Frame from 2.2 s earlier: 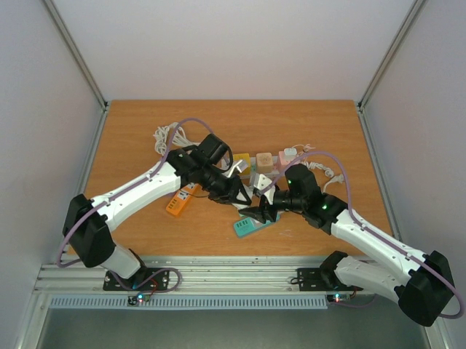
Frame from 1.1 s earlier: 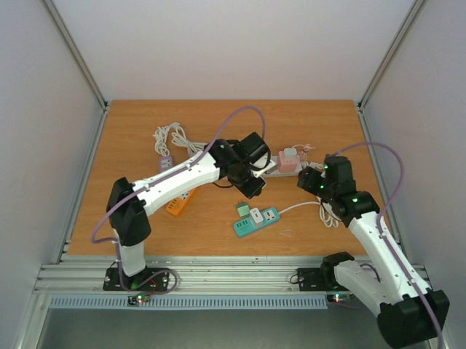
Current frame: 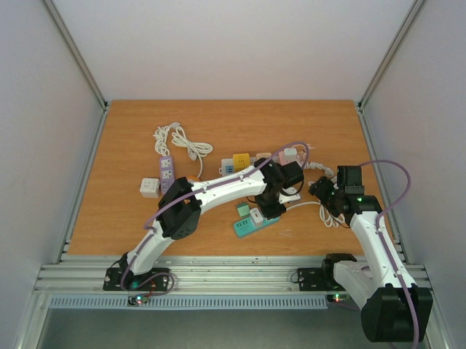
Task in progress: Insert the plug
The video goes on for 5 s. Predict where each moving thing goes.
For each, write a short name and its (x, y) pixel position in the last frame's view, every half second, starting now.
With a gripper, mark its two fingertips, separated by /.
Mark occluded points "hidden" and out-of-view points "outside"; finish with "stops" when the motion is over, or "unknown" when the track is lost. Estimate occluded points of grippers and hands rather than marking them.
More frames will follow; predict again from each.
teal power strip: (256, 222) (256, 222) (256, 222) (256, 222) (257, 222) (257, 222) (260, 219) (264, 216) stops
robot's left gripper: (271, 214)/(273, 217) (272, 214)/(274, 217) (271, 216)/(273, 220) (270, 217)/(272, 221) (269, 213)/(273, 221) (269, 214)/(271, 217) (275, 210)/(277, 213) (279, 198)/(287, 209) (256, 169)/(270, 180) (196, 152)/(223, 163) (176, 158)/(206, 168)
robot's right gripper: (308, 189)/(327, 197) (309, 191)/(328, 198) (310, 191)/(329, 199) (310, 191)/(330, 199) (311, 191)/(330, 199) (311, 191)/(331, 199) (323, 188)/(346, 197) (324, 185)/(350, 194) (300, 187)/(323, 188) (245, 198)/(265, 184) (235, 210)/(248, 197)

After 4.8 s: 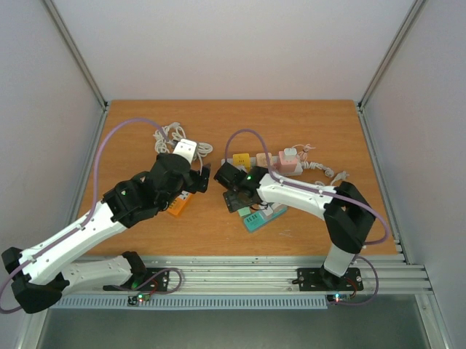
green plug adapter: (243, 209) (243, 209) (243, 209) hidden (240, 172) (236, 163) (237, 162) (237, 160) hidden hidden hidden
robot's left gripper: (178, 155)/(209, 165) (176, 159)/(207, 169) (181, 160)/(210, 171) (181, 161)/(211, 172) (211, 162)/(235, 176) (230, 160)/(244, 167) (235, 162)/(245, 166) (238, 163)/(244, 166) (211, 160)/(217, 163) (202, 161)/(209, 163) (187, 168)/(192, 171)
robot's right gripper: (234, 207)/(250, 192) (236, 210)/(247, 201) (236, 210)/(244, 204) (235, 184)/(246, 181) (238, 165)/(247, 169) (237, 160)/(244, 167) (238, 158)/(244, 166) (238, 156)/(246, 166) (246, 151)/(267, 155) (254, 163)/(277, 162) (266, 174)/(289, 172)

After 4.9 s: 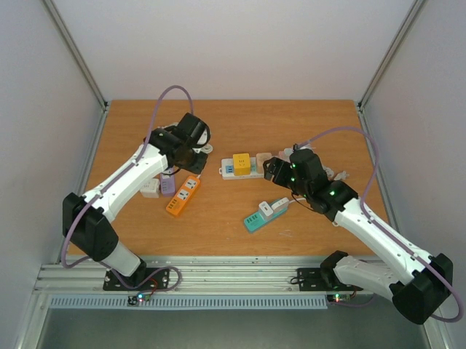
green plug adapter: hidden hidden (189, 182) (189, 182) (190, 183) (194, 184) (197, 184) stops
robot's left gripper: (193, 162)/(200, 164) (182, 180)/(187, 183) (187, 183)/(193, 186) (188, 182)/(193, 185) (189, 184)/(194, 187) (191, 185)/(197, 188) (193, 182)/(207, 189) (161, 159)/(185, 164) (133, 172)/(159, 165) (138, 183)/(163, 175) (139, 187)/(162, 180)
robot's right gripper: (262, 169)/(286, 167) (268, 184)/(292, 181) (267, 185)/(290, 181) (268, 185)/(291, 181) (268, 185)/(292, 181) (269, 186)/(293, 182) (269, 186)/(293, 182) (269, 186)/(294, 183) (270, 186)/(294, 182) stops

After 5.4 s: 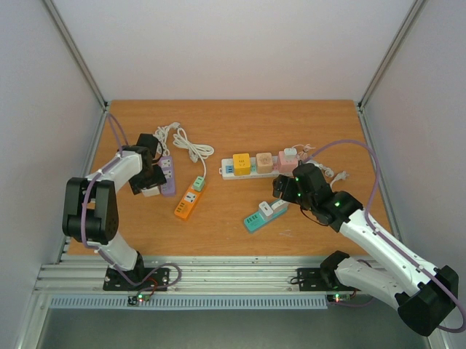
white cube adapter: (150, 188) (155, 178) (176, 162) (194, 164) (199, 166) (199, 166) (199, 165) (199, 165) (200, 169) (201, 173) (200, 176)
robot's left gripper: (141, 190)/(159, 184) (140, 182)/(156, 175) (171, 165)/(184, 156) (189, 172)/(197, 164) (193, 172)/(198, 164) (194, 173)/(197, 164) (195, 173)/(197, 163) (195, 174)/(198, 163) (172, 170)/(190, 165) (181, 176)/(198, 173) (183, 179)/(201, 177)
robot's right gripper: (272, 187)/(297, 183) (271, 188)/(295, 184) (247, 188)/(267, 176) (213, 190)/(224, 166) (198, 185)/(204, 156) (200, 184)/(201, 163) (199, 183)/(199, 161) (196, 183)/(196, 161) (201, 185)/(202, 165) (198, 187)/(199, 166) (198, 192)/(198, 172)

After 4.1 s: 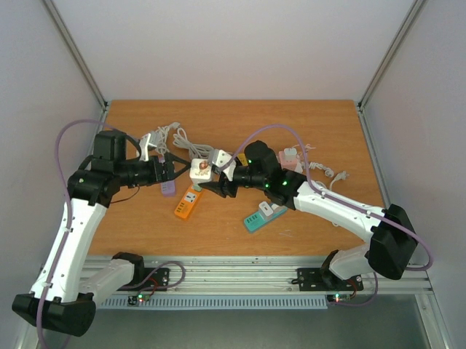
white cube adapter: (201, 170) (200, 174) (200, 177) (200, 181) (202, 182) (200, 182) (193, 179) (186, 176) (179, 170) (170, 160) (166, 158)
robot's left gripper: (172, 170)/(190, 166) (182, 176)/(199, 173) (184, 179)/(201, 177) (188, 180)/(204, 178) (188, 179)/(203, 178) (190, 182)/(206, 180) (197, 186)/(207, 182) (182, 181)/(196, 177) (162, 168)/(179, 170) (158, 160)/(174, 160) (158, 157)/(173, 156)
robot's right gripper: (201, 187)/(202, 166) (198, 188)/(199, 167) (198, 193)/(198, 172) (199, 195)/(198, 175) (199, 195)/(199, 175) (203, 197)/(203, 178) (202, 198)/(202, 179) (205, 194)/(209, 166) (230, 188)/(247, 166) (246, 188)/(266, 169) (247, 188)/(268, 170)

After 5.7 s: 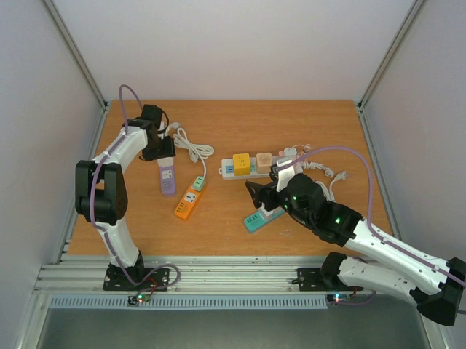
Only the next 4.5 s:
robot's left gripper: (159, 157)/(174, 155) (158, 155)/(173, 151) (161, 159)/(176, 156) (162, 161)/(177, 157) (160, 169)/(180, 164) (157, 161)/(179, 156) (162, 165)/(177, 162) (162, 164)/(176, 162) (155, 164)/(180, 160) (131, 144)/(160, 136)
robot's right gripper: (247, 189)/(267, 171) (246, 189)/(267, 171) (245, 190)/(265, 172) (244, 190)/(264, 172) (243, 191)/(264, 173) (243, 191)/(263, 173) (242, 192)/(262, 176) (243, 193)/(263, 176) (250, 185)/(274, 170) (272, 181)/(299, 169)

